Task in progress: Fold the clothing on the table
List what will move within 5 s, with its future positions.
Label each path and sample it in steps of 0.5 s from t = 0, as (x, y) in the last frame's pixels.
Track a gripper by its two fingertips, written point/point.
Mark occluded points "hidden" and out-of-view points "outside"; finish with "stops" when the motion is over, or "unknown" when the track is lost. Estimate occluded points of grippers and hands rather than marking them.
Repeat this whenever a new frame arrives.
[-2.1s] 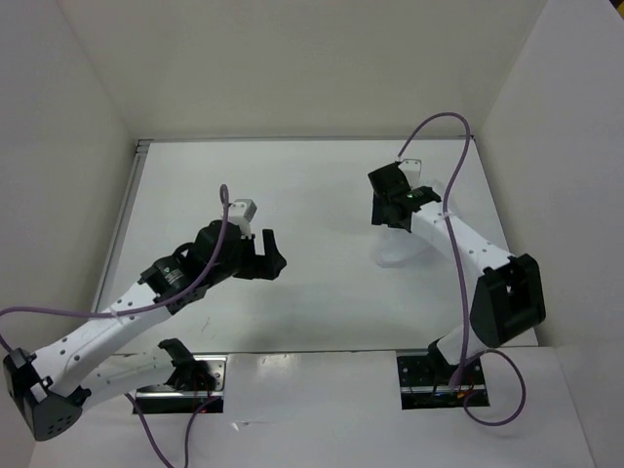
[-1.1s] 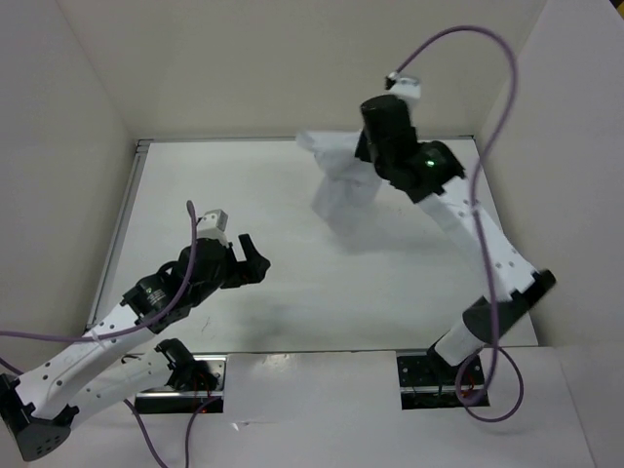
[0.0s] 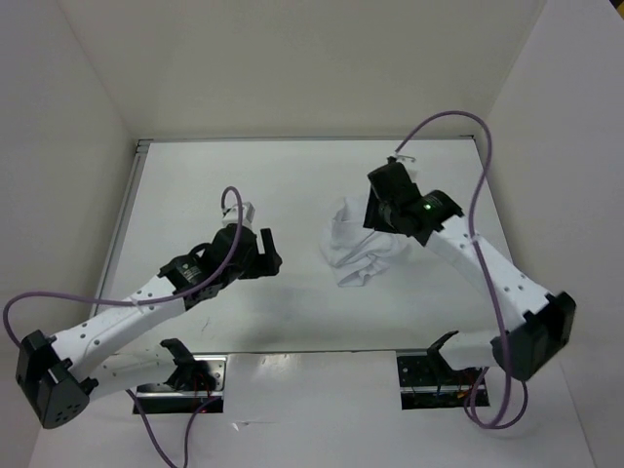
white cloth: (362, 242) (362, 242) (362, 242) (362, 242) (353, 244) (340, 273) (360, 289) (368, 283) (344, 268) (337, 264) (337, 264)
robot's left gripper: (253, 261)/(280, 259) (318, 249)/(331, 255) (333, 245)/(346, 251) (328, 237)/(339, 241) (334, 226)/(334, 226) (353, 232)/(353, 232) (362, 235)/(362, 235) (313, 250)/(313, 250) (281, 237)/(281, 237) (281, 248)/(281, 248) (281, 248)/(281, 248)
robot's right gripper: (369, 220)/(384, 222) (377, 212)/(394, 215) (406, 214)/(424, 219) (405, 223)/(423, 228) (391, 228)/(410, 232) (382, 211)/(400, 216) (416, 199)/(437, 208) (409, 203)/(429, 211) (398, 219)/(416, 225) (371, 211)/(385, 215) (362, 219)/(372, 222)

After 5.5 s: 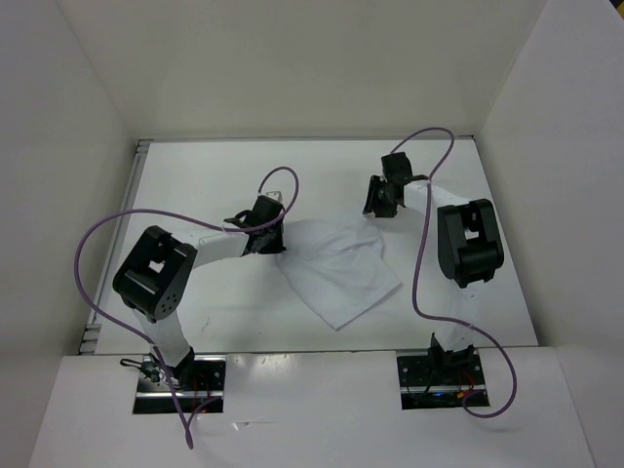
white cloth: (337, 264) (337, 264) (335, 261) (319, 166) (315, 202) (326, 188) (322, 227) (318, 256) (325, 241) (320, 226) (320, 237)
robot's left gripper: (281, 248)/(281, 248) (281, 248)/(281, 248) (279, 247)/(279, 247) (262, 160)/(262, 160) (255, 196)/(255, 196) (262, 174)/(262, 174) (243, 192)/(243, 192) (257, 204)/(257, 204) (271, 201)/(271, 201) (272, 192)/(272, 192) (272, 212)/(272, 212)
robot's right gripper: (365, 212)/(375, 214) (359, 208)/(369, 210) (355, 212)/(355, 212) (391, 143)/(391, 143) (398, 181)/(398, 181) (400, 156)/(400, 156) (420, 180)/(420, 180) (391, 200)/(391, 200) (377, 191)/(377, 191) (375, 187)/(375, 187) (371, 195)/(371, 195)

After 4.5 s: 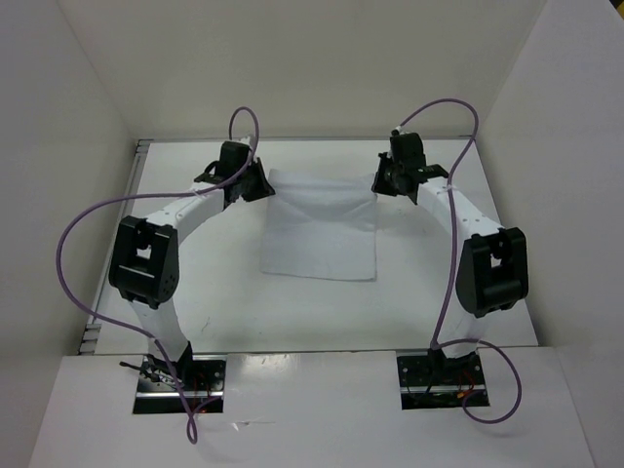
white cloth: (320, 226) (320, 237) (320, 243) (324, 255) (325, 266) (324, 275) (323, 283) (322, 276) (321, 268) (319, 260) (315, 253)
robot's left gripper: (272, 192)/(272, 192) (272, 212)/(272, 212) (272, 227)/(272, 227) (273, 237)/(273, 237) (274, 255)/(274, 255) (278, 271)/(278, 271) (261, 275)/(282, 276) (265, 279)/(277, 280) (275, 274)/(278, 274) (271, 240)/(275, 239) (267, 221)/(275, 221)
robot's right gripper: (375, 187)/(375, 187) (371, 195)/(371, 195) (372, 209)/(372, 209) (377, 235)/(377, 235) (378, 241)/(378, 241) (374, 252)/(379, 253) (361, 243)/(368, 243) (357, 257)/(357, 257) (351, 266)/(351, 266) stops

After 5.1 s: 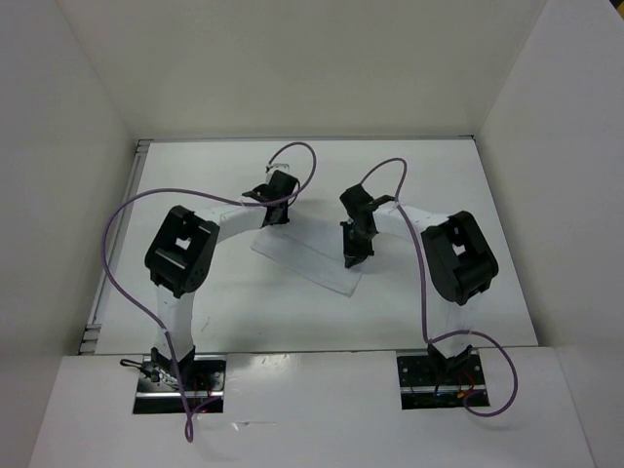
robot's left gripper: (270, 215)/(278, 216) (258, 188)/(280, 188) (269, 245)/(270, 245) (276, 252)/(277, 252) (277, 251)/(278, 251) (277, 251)/(278, 251) (278, 250)/(279, 250) (269, 249)/(272, 248) (255, 240)/(273, 238) (267, 234)/(280, 234) (271, 248)/(280, 246)
robot's right gripper: (347, 266)/(347, 266) (329, 220)/(340, 220) (324, 231)/(330, 229) (317, 223)/(323, 222) (317, 215)/(323, 214) (317, 219)/(317, 219) (306, 223)/(306, 223) (291, 250)/(295, 249) (301, 230)/(308, 229) (342, 275)/(345, 275) (365, 256)/(368, 257)

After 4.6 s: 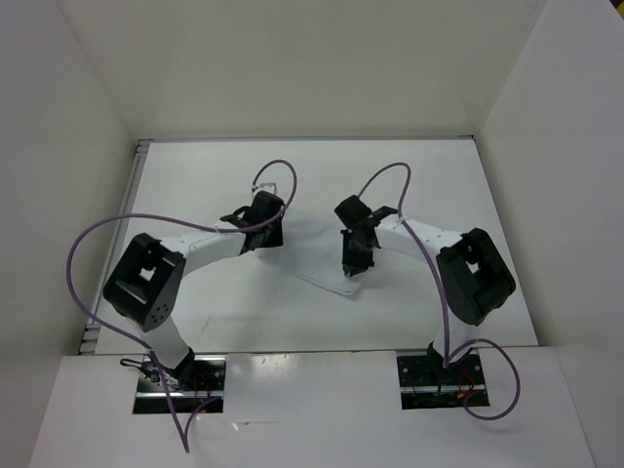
robot's left gripper: (268, 239)/(279, 238) (270, 249)/(280, 247) (257, 264)/(275, 261) (244, 262)/(265, 256) (254, 275)/(265, 273) (272, 270)/(272, 270) (273, 269)/(273, 269) (270, 274)/(270, 274) (268, 260)/(268, 260) (260, 234)/(260, 234) (259, 229)/(259, 229)
robot's right gripper: (347, 273)/(350, 273) (365, 252)/(368, 253) (359, 223)/(367, 224) (360, 248)/(368, 250) (363, 262)/(371, 265) (364, 261)/(372, 264) (366, 268)/(375, 271) (370, 273)/(370, 273) (369, 250)/(369, 250) (362, 220)/(362, 220) (363, 221)/(363, 221)

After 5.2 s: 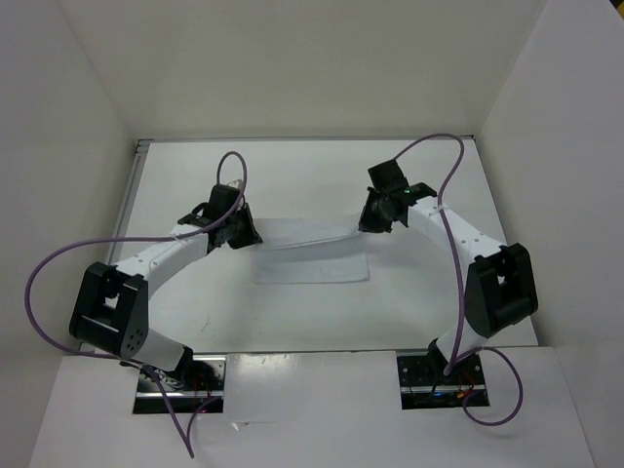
white cloth: (312, 250) (310, 253) (309, 256) (307, 257) (306, 257) (297, 257) (289, 258) (288, 258) (291, 259) (300, 260) (308, 261)
robot's left gripper: (260, 240)/(260, 240) (259, 258)/(259, 258) (260, 273)/(261, 273) (246, 274)/(260, 270) (261, 249)/(263, 249) (272, 250)/(274, 250) (292, 242)/(292, 242) (289, 241)/(289, 241) (286, 243)/(286, 243) (315, 243)/(315, 243) (309, 240)/(315, 239)
robot's right gripper: (362, 228)/(362, 228) (364, 249)/(364, 249) (363, 259)/(363, 259) (361, 252)/(374, 256) (359, 252)/(372, 255) (350, 256)/(350, 256) (341, 263)/(341, 263) (342, 264)/(342, 264) (344, 265)/(344, 265) (346, 249)/(346, 249) (346, 248)/(346, 248)

